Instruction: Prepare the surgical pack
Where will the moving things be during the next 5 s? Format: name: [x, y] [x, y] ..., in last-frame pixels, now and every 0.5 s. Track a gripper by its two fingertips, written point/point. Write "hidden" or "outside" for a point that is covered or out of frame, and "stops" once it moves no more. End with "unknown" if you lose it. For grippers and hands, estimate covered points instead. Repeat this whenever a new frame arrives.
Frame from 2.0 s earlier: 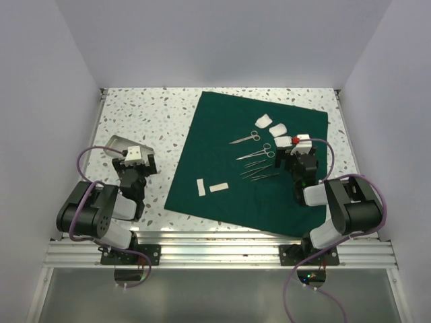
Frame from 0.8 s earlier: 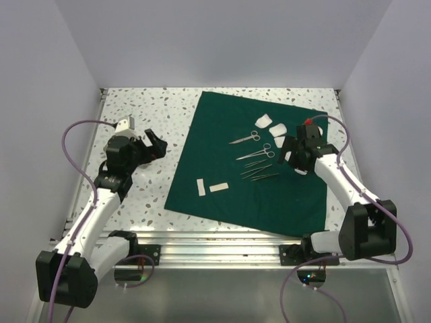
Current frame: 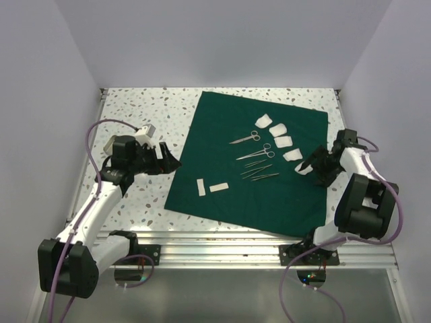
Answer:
white gauze pad: [304, 168] [304, 168] [304, 168] [304, 164] [303, 155] [299, 150] [295, 151] [293, 152] stops
robot's right gripper: [300, 171]/[312, 183] [302, 169]/[308, 175] [302, 171]/[306, 175] [303, 170]/[303, 170] [308, 151]/[308, 151] [298, 149]/[298, 149] [296, 149]/[296, 149] [293, 154]/[293, 154] [291, 156]/[291, 156] [291, 159]/[291, 159] [292, 156]/[294, 161]

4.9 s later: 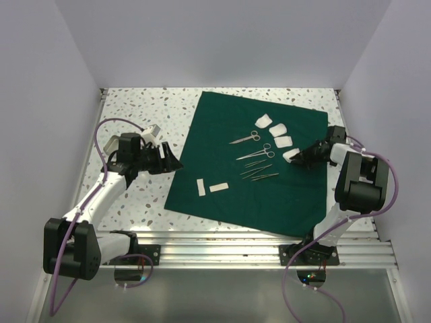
white gauze pad: [292, 154] [292, 154] [292, 154] [292, 154] [292, 154] [290, 143] [282, 130] [281, 130] [281, 136] stops
white gauze pad: [293, 155] [293, 155] [293, 155] [293, 155] [292, 155] [290, 145] [283, 131] [281, 132] [281, 137] stops
robot's right gripper: [291, 159]/[292, 161] [292, 157]/[295, 162] [291, 158]/[294, 163] [291, 157]/[293, 162] [292, 160]/[292, 160] [291, 146]/[291, 146] [284, 131]/[284, 131] [281, 132]/[281, 132] [282, 137]/[282, 137] [282, 139]/[282, 139] [282, 141]/[282, 141]

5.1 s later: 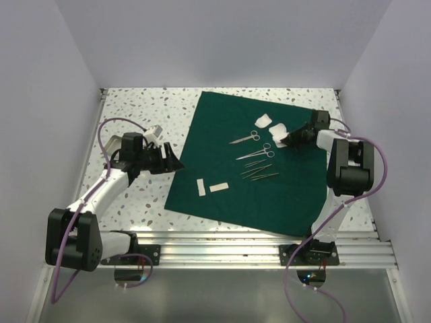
white gauze pad: [281, 138] [281, 139] [281, 139] [281, 139] [281, 139] [281, 140] [281, 140] [266, 149] [237, 164] [218, 173] [214, 173]
white gauze pad: [281, 139] [281, 140] [281, 140] [281, 140] [281, 140] [282, 140] [282, 141] [267, 149] [237, 165] [218, 174] [214, 174]
white gauze pad: [284, 141] [284, 141] [284, 141] [284, 141] [284, 141] [283, 142] [283, 142] [267, 150] [238, 166] [219, 174] [215, 174]
robot's left gripper: [172, 168]/[183, 166] [172, 168]/[183, 166] [172, 168]/[183, 166] [172, 168]/[183, 166] [172, 168]/[183, 166] [172, 168]/[183, 166] [171, 168]/[185, 166] [176, 162]/[190, 160] [199, 163]/[206, 162] [207, 169]/[212, 171] [212, 175]/[215, 175]
robot's right gripper: [282, 141]/[282, 141] [281, 145]/[282, 147] [280, 145]/[283, 150] [282, 145]/[285, 150] [282, 142]/[284, 147] [283, 142]/[284, 144] [284, 143]/[284, 143] [280, 138]/[280, 138] [235, 167]/[235, 167] [222, 176]/[222, 176] [218, 173]/[218, 173]

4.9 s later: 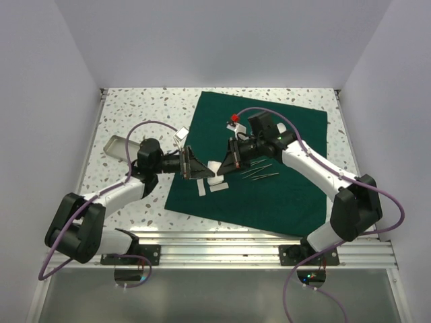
white gauze pad: [215, 173] [213, 174] [207, 171] [184, 164] [149, 153] [125, 146] [124, 146] [123, 146] [121, 148] stops
white gauze pad: [215, 174] [213, 174] [207, 171] [184, 164] [149, 153] [125, 146] [124, 146] [123, 146] [121, 148] stops
white gauze pad: [215, 174] [213, 174] [207, 172] [184, 165] [149, 154] [125, 147] [124, 146] [123, 147] [121, 148] stops
robot's left gripper: [211, 174]/[214, 174] [213, 175]/[215, 174] [214, 175]/[214, 175] [160, 152]/[160, 152] [130, 144]/[130, 144] [125, 143]/[125, 143] [123, 142]/[123, 142] [122, 144]/[122, 144] [118, 148]/[125, 140] [117, 150]/[125, 141] [110, 151]/[118, 141]
robot's right gripper: [218, 174]/[218, 174] [217, 174]/[217, 174] [216, 175]/[218, 175] [219, 173]/[231, 173] [224, 185]/[236, 185] [225, 188]/[237, 187] [226, 186]/[238, 186] [226, 186]/[238, 186] [223, 182]/[236, 183] [223, 181]/[235, 181] [222, 179]/[234, 180]

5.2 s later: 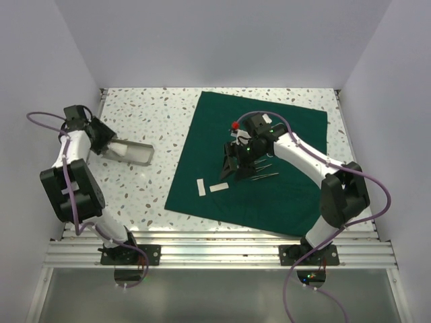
white gauze pad: [277, 130] hidden [277, 130] [277, 130] [277, 130] [277, 130] [277, 130] [275, 129] [271, 123] [259, 109] [259, 117]
robot's left gripper: [109, 147]/[117, 137] [153, 148]/[162, 143] [179, 154]/[186, 152] [186, 155]/[193, 153] stops
robot's right gripper: [221, 177]/[234, 179] [262, 140]/[270, 145] [274, 135]/[279, 139] [283, 127]/[287, 131] [286, 128]/[290, 132] [284, 129]/[288, 133] [283, 128]/[287, 132] [284, 131]/[284, 131] [274, 120]/[274, 120] [263, 105]/[263, 105] [264, 115]/[264, 115]

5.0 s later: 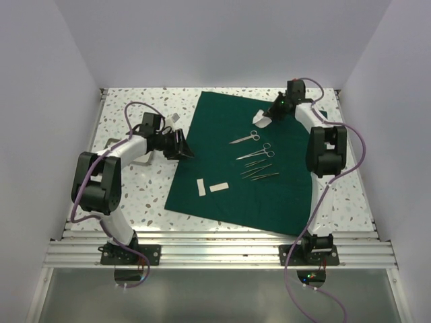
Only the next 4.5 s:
robot's right gripper: [264, 115]/[264, 115] [266, 115]/[266, 115] [269, 117]/[269, 117] [268, 119]/[272, 122] [266, 121]/[273, 126] [261, 119]/[267, 126] [260, 122]/[266, 128] [261, 121]/[266, 127] [263, 121]/[265, 123] [263, 124]/[263, 124]

